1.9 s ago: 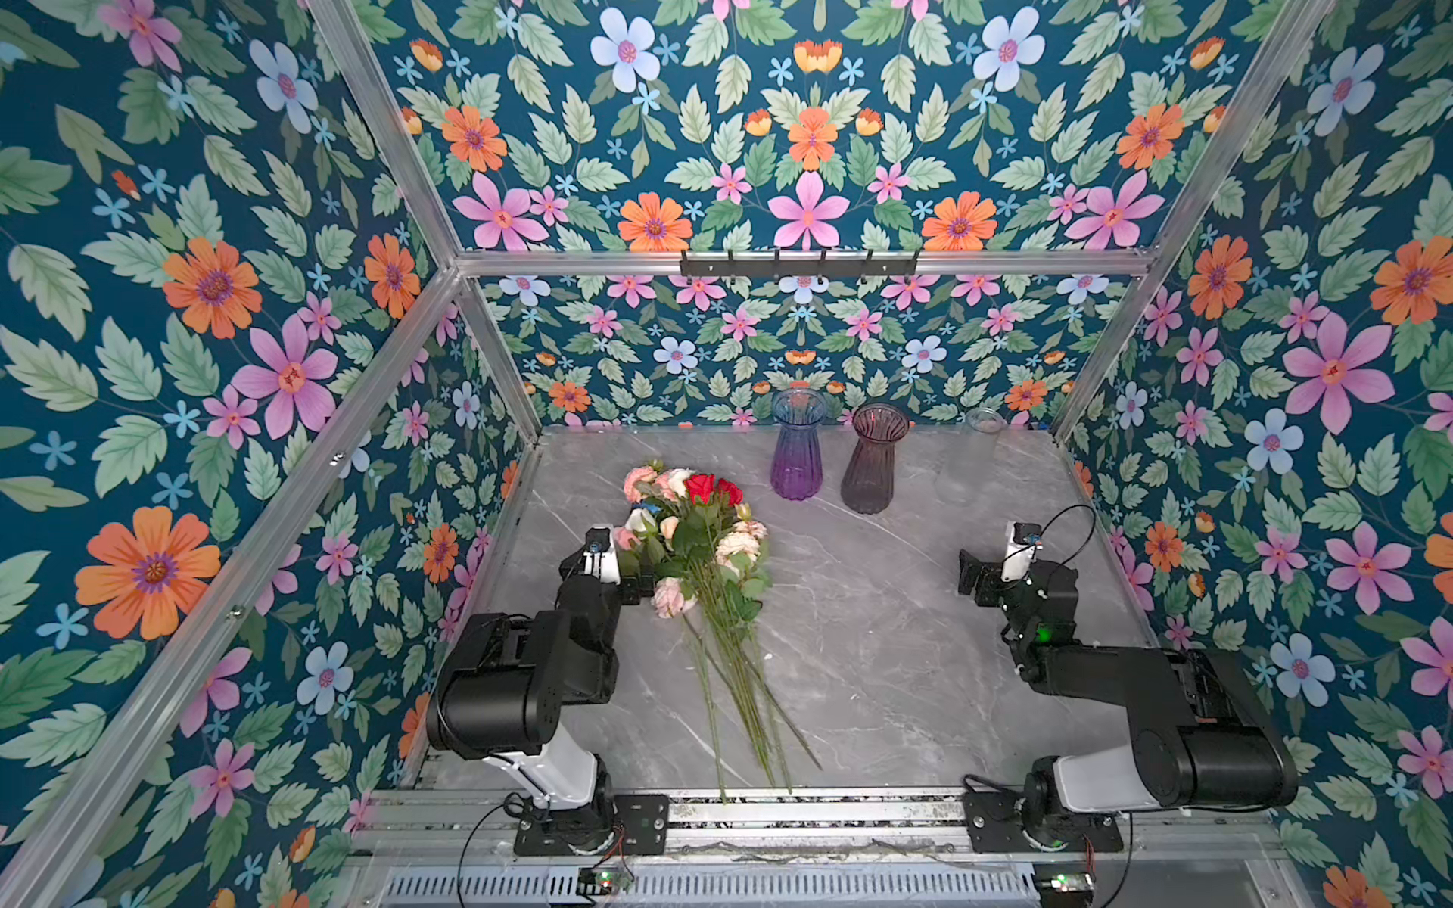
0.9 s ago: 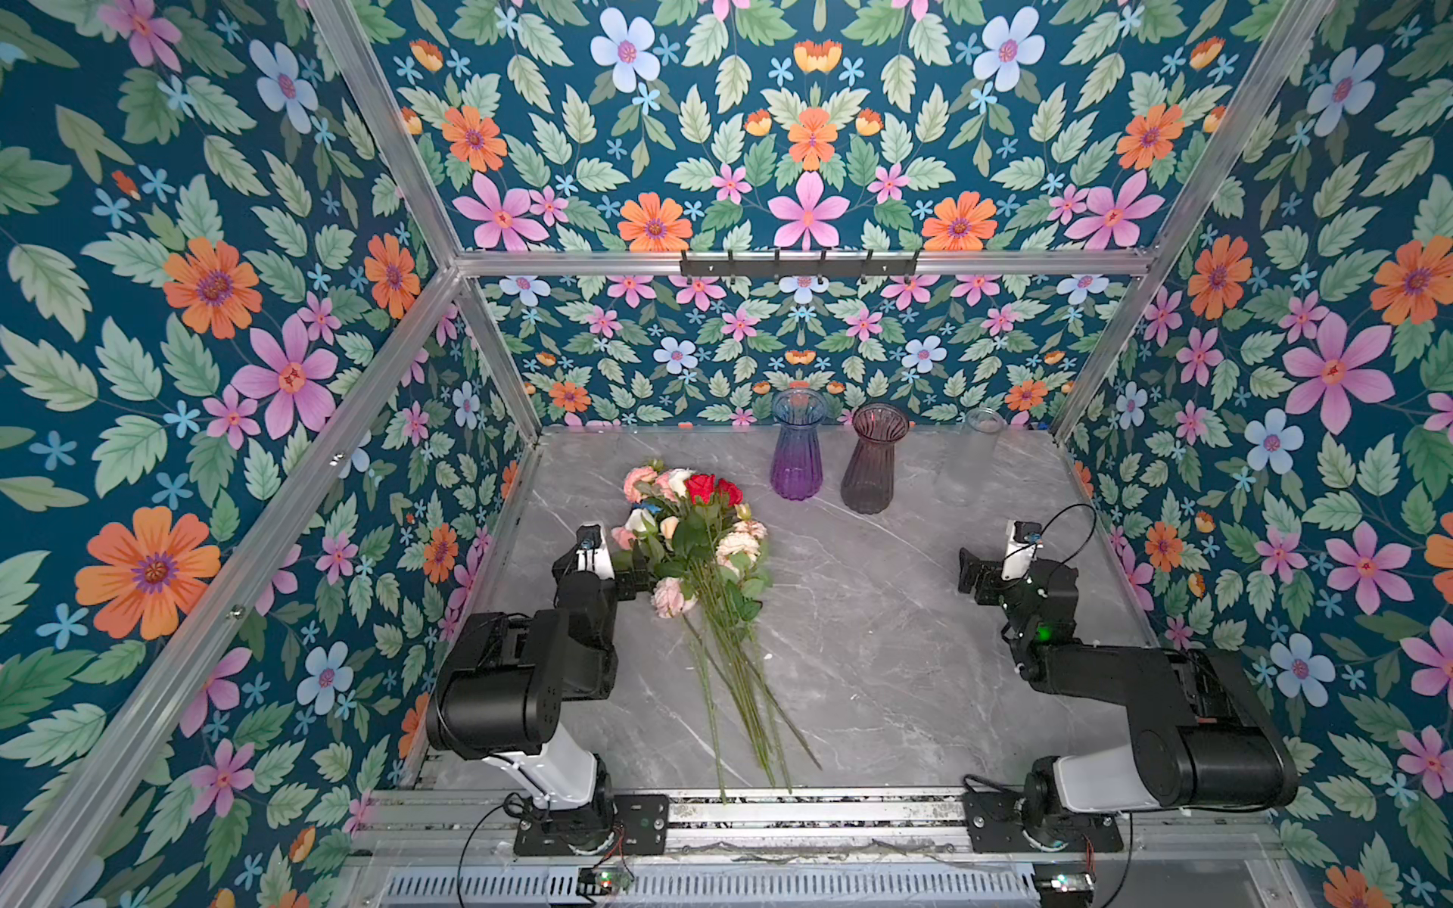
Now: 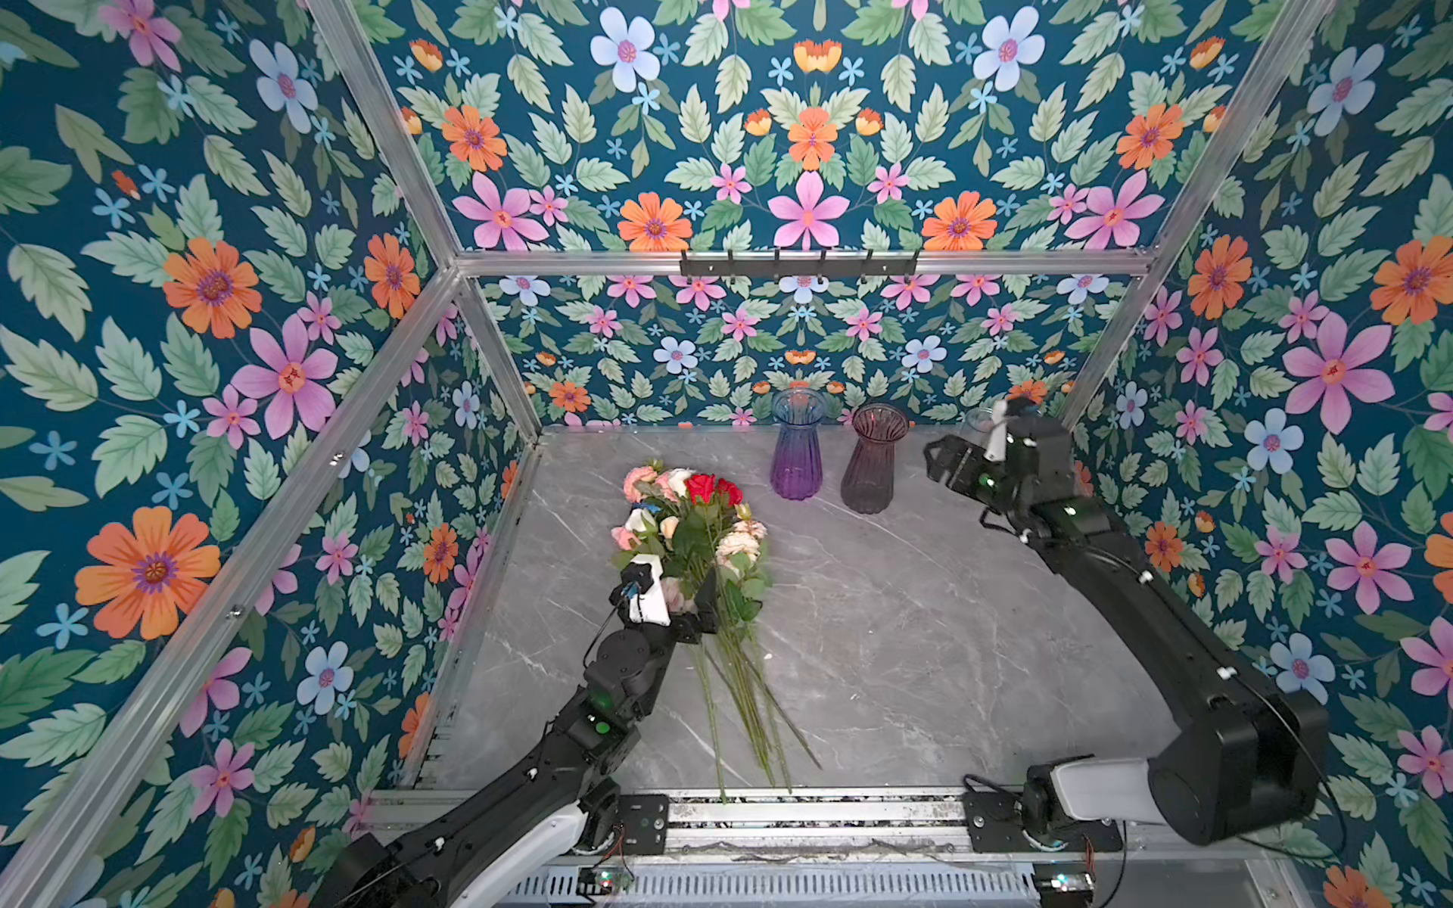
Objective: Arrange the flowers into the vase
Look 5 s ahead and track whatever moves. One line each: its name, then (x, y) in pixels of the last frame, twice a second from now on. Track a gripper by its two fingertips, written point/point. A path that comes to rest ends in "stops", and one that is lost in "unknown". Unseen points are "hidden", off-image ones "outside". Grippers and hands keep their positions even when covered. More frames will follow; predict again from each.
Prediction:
dark maroon glass vase: (872, 456) (872, 456) (872, 456) (873, 456) (892, 451) (901, 444) stops
robot's right gripper: (936, 446)/(981, 467) (863, 415)/(895, 428) (907, 414)/(927, 421) (907, 423)/(917, 427) (924, 420)/(927, 421) (937, 412)/(940, 413) (928, 402)/(941, 412) (929, 368)/(950, 382) (838, 396)/(855, 407) (822, 409)/(833, 418) (835, 417)/(838, 419)

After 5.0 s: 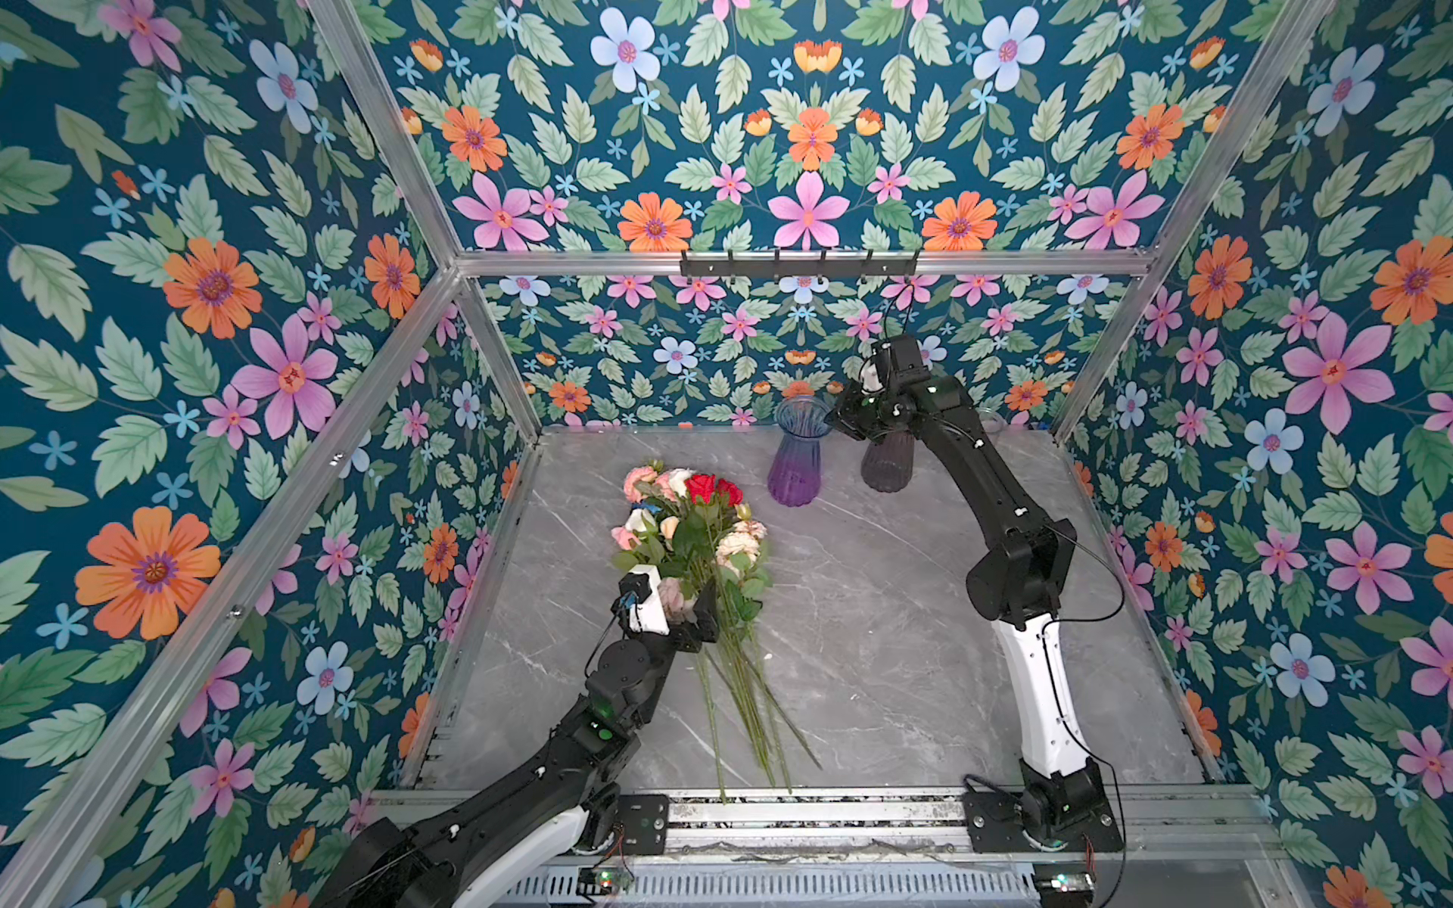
blue-purple glass vase: (797, 452) (831, 488) (879, 586) (873, 617) stops
robot's left gripper: (654, 575)/(712, 579) (654, 575)/(712, 579) (658, 567)/(716, 571) (671, 560)/(728, 565) (685, 543)/(733, 547) (688, 588)/(735, 584) (701, 618)/(722, 607) (708, 608)/(713, 605) (707, 610)/(720, 601) (700, 616)/(710, 609) (714, 596)/(716, 595)
robot's right gripper: (832, 416)/(836, 419) (864, 450)/(866, 451) (919, 549)/(921, 550) (909, 591)/(912, 592) (925, 567)/(961, 576) (953, 657)/(982, 675) (950, 654)/(973, 666) stops

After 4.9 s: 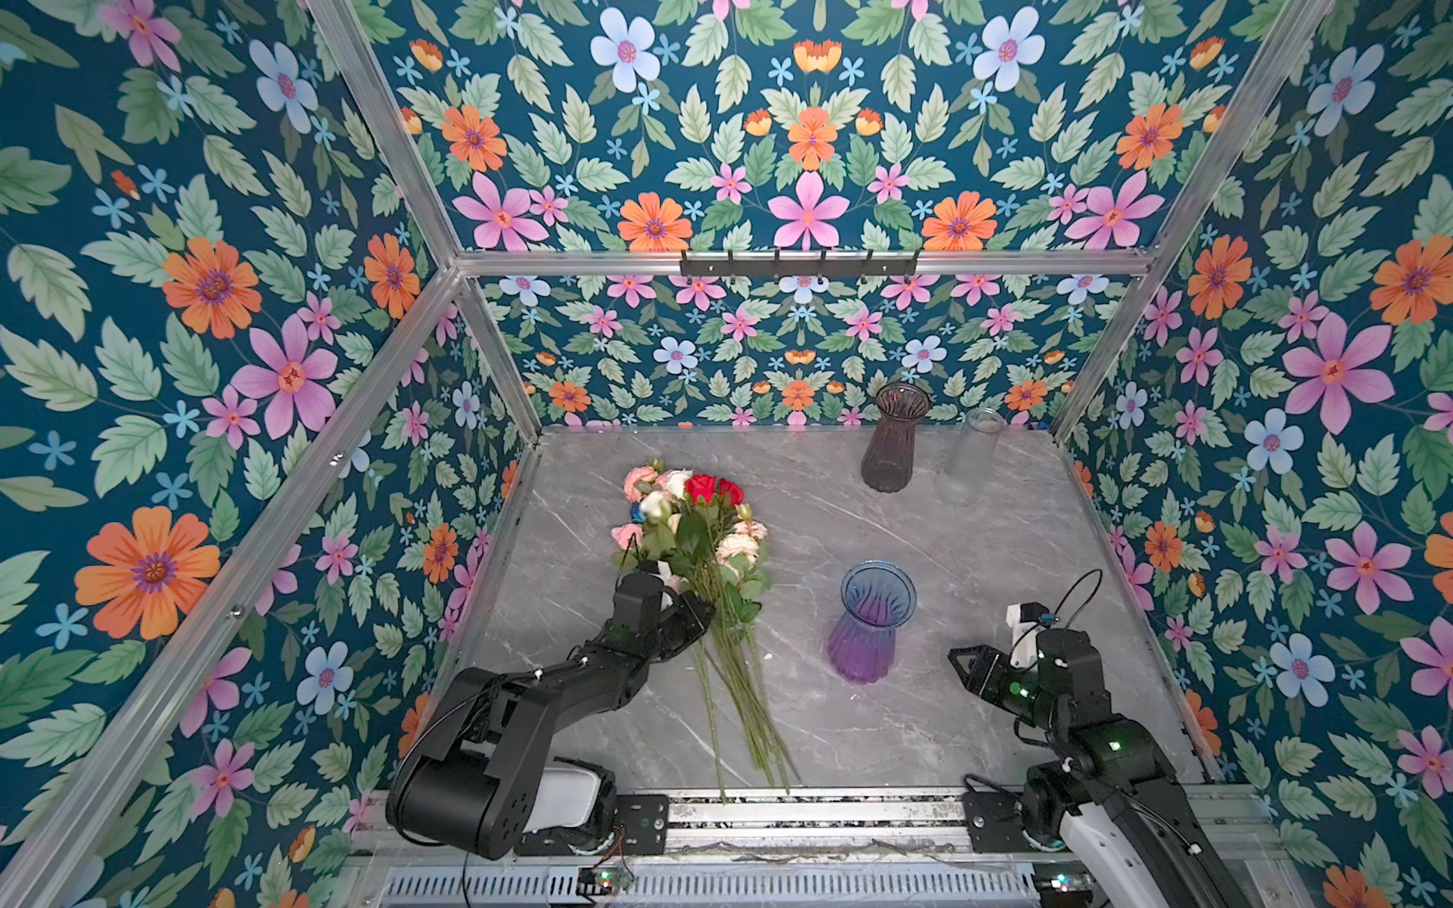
white rose: (702, 577) (679, 508) (711, 355) (826, 368) (866, 444) (800, 515) (792, 531) stops
robot's left gripper: (713, 608)/(714, 608) (704, 542)/(706, 541) (749, 428)/(751, 429) (855, 454)/(857, 456) (865, 528)/(867, 530) (806, 532)/(848, 562) (716, 572)/(772, 598) (669, 598)/(717, 604) (664, 622)/(702, 611) (679, 633)/(702, 625) (691, 635)/(700, 631)

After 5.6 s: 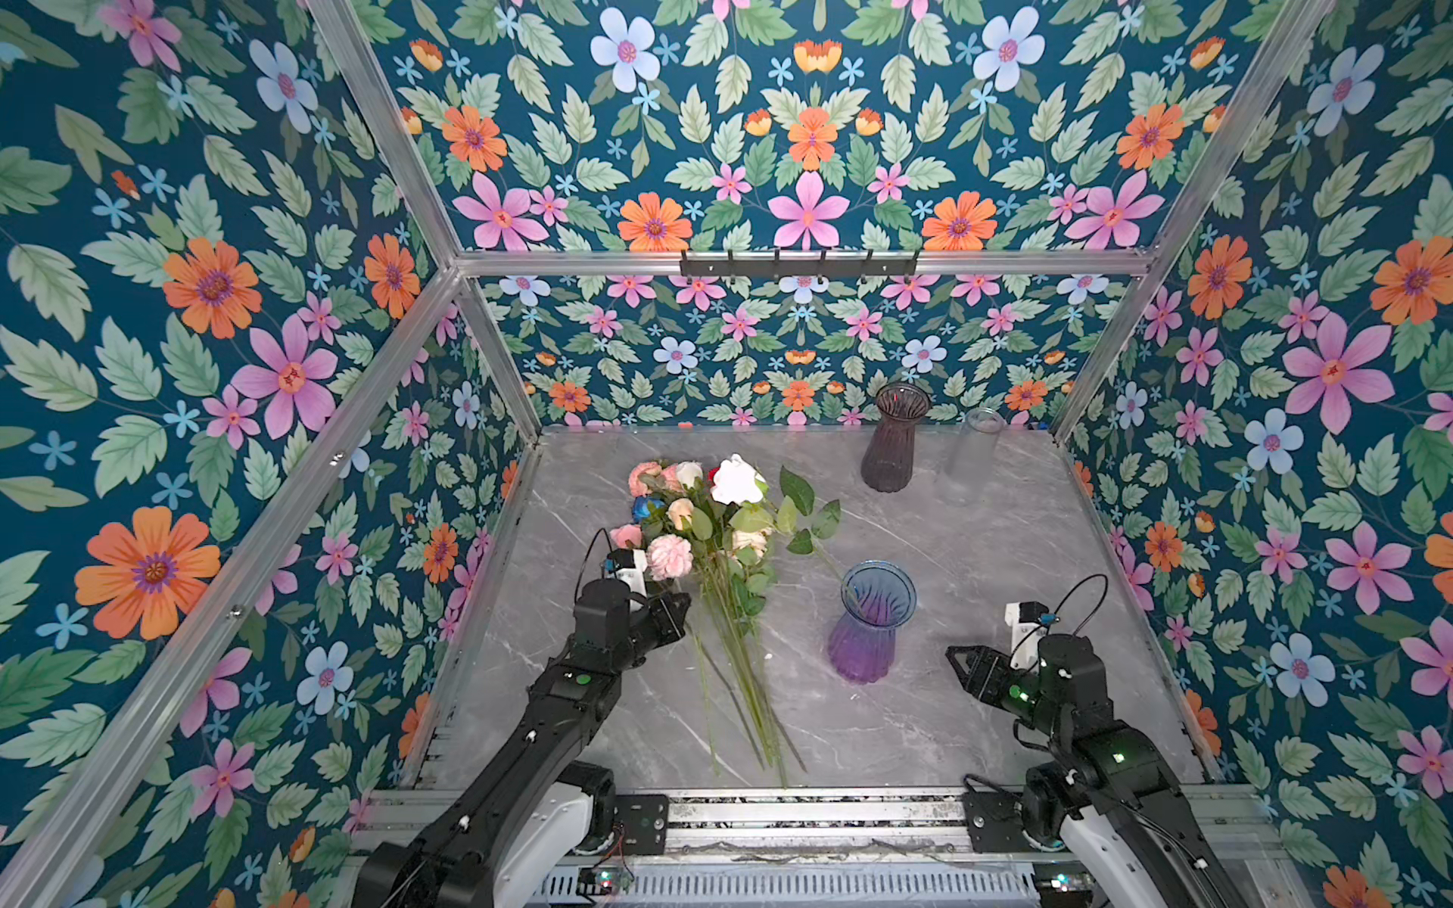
cream rose: (711, 597) (703, 579) (708, 556) (702, 569) (688, 611) (688, 611) (688, 611) (688, 611) (689, 607) (693, 594) (697, 579)
pale pink rose: (686, 617) (676, 584) (676, 553) (677, 583) (677, 654) stops
peach-pink spray roses: (688, 561) (683, 561) (677, 562) (672, 566) (668, 570) (668, 570) (668, 570) (668, 570) (670, 564) (677, 546) (692, 522)
robot's left gripper: (688, 598)/(689, 597) (674, 575)/(675, 575) (680, 523)/(682, 522) (677, 585)/(699, 579) (669, 583)/(696, 577) (689, 619)/(702, 614) (694, 630)/(706, 624) (703, 638)/(713, 632) (708, 639)/(710, 638) (712, 619)/(713, 618) (714, 601)/(719, 599)

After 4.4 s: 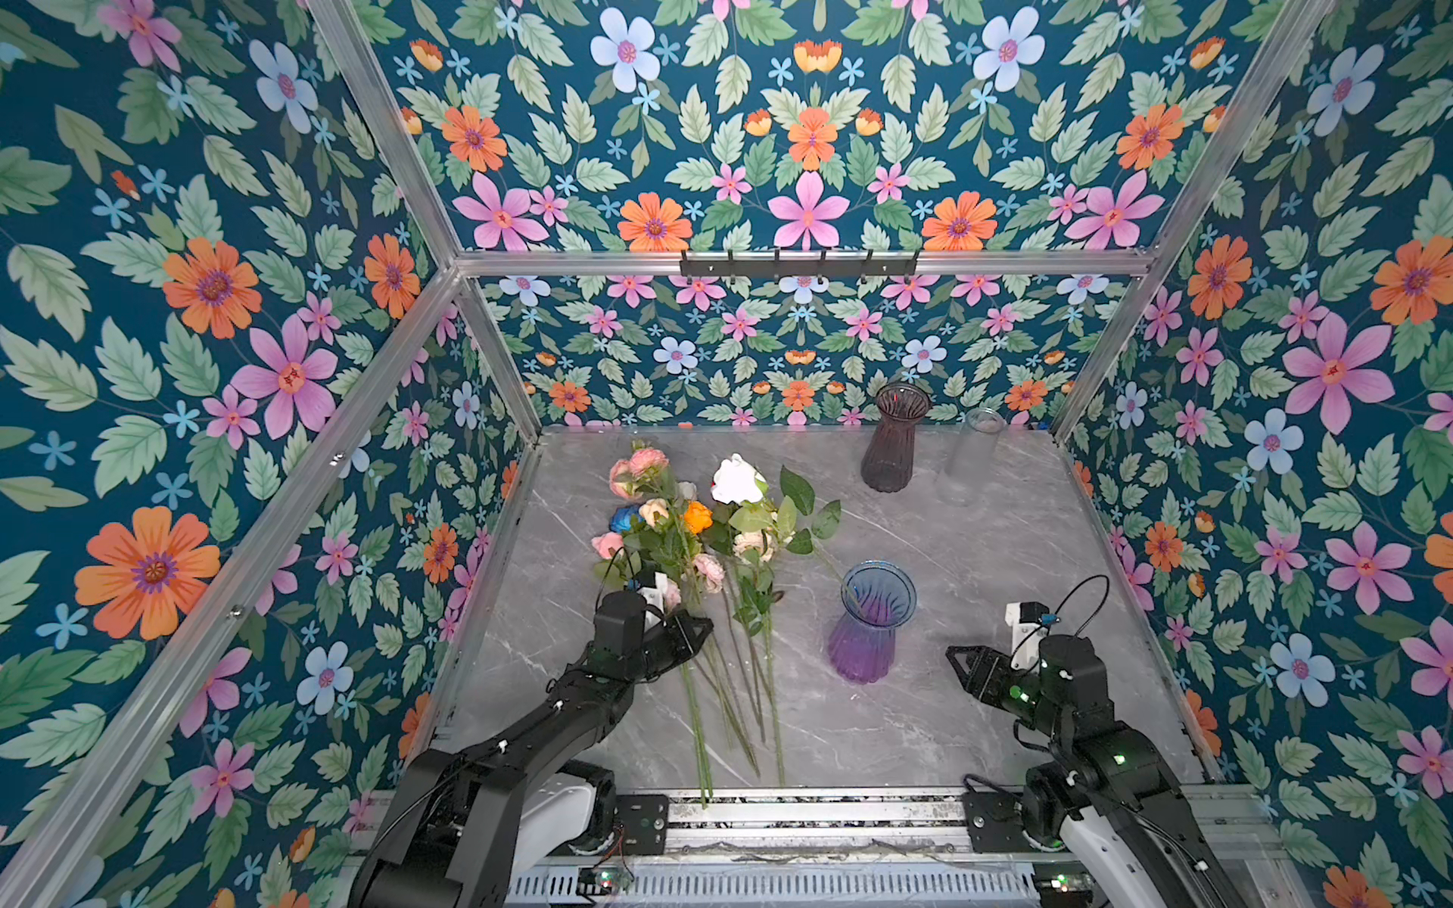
cream rose: (692, 599) (697, 572) (697, 608) (697, 608) (697, 608) (697, 608) (697, 608) (704, 592) (704, 507) (576, 355) (597, 303)
peach-pink spray roses: (674, 554) (688, 513) (711, 556) stops
robot's left gripper: (711, 625)/(712, 624) (716, 596)/(719, 595) (716, 617)/(717, 617) (718, 610)/(723, 608) (725, 599)/(729, 597) (717, 593)/(723, 591) (722, 601)/(728, 599) (729, 581)/(730, 581) (712, 534)/(714, 534) (662, 455)/(664, 455) (683, 376)/(685, 377)

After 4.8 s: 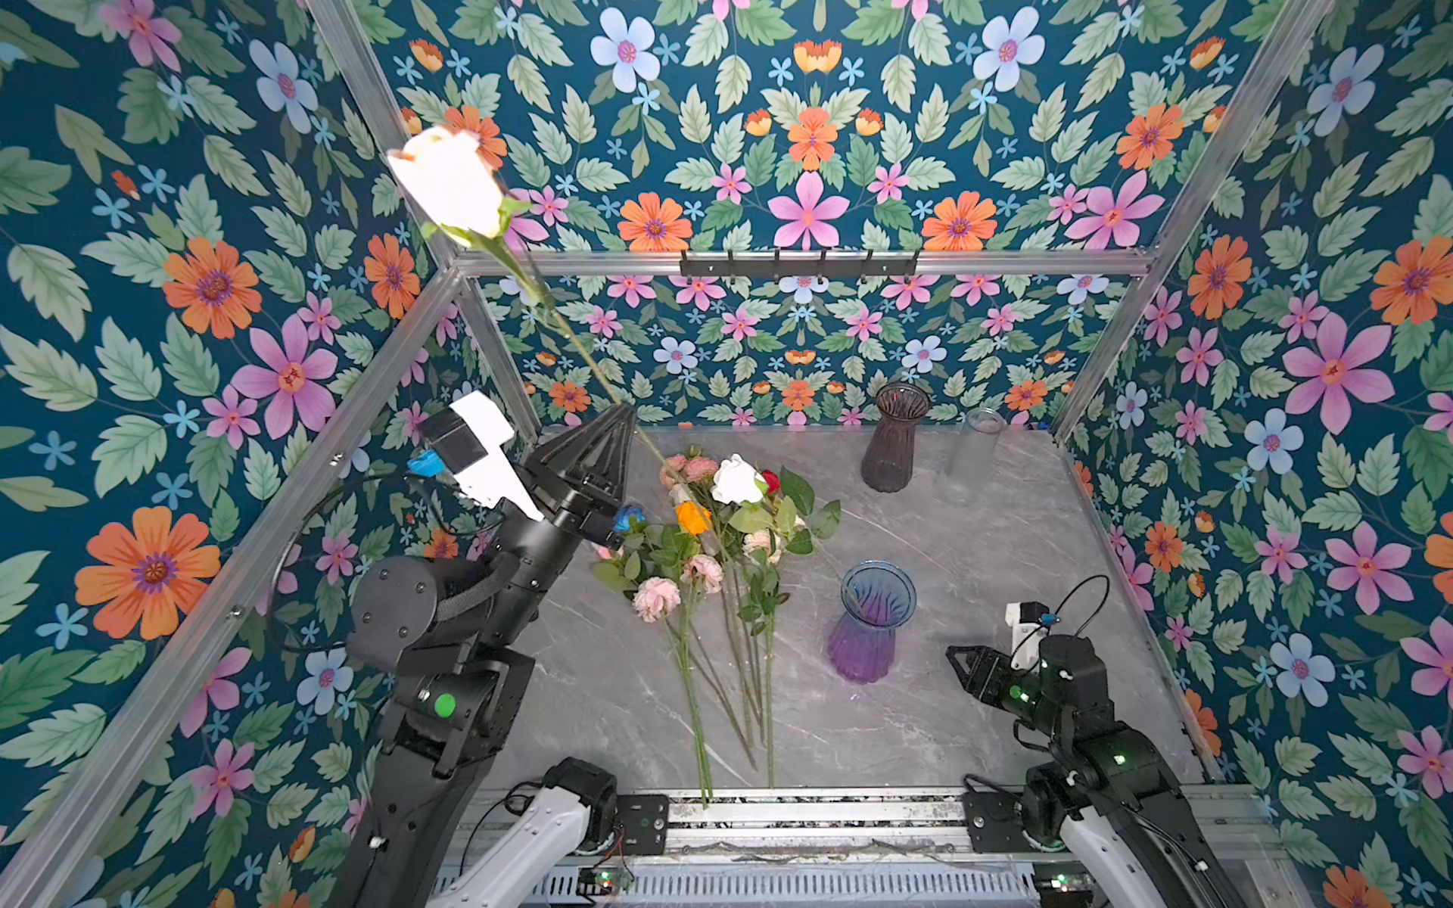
cream rose: (520, 272) (711, 348) (902, 424) (984, 450) (993, 443) (989, 450) (969, 466) (945, 493) (952, 516) stops
robot's left gripper: (636, 404)/(638, 405) (794, 408)/(795, 409) (936, 512)/(938, 515) (951, 484)/(953, 486) (950, 498)/(951, 501) (952, 480)/(953, 483) (928, 519)/(930, 521) (886, 511)/(916, 538) (832, 537)/(867, 563) (757, 586)/(783, 597) (731, 602)/(751, 603)

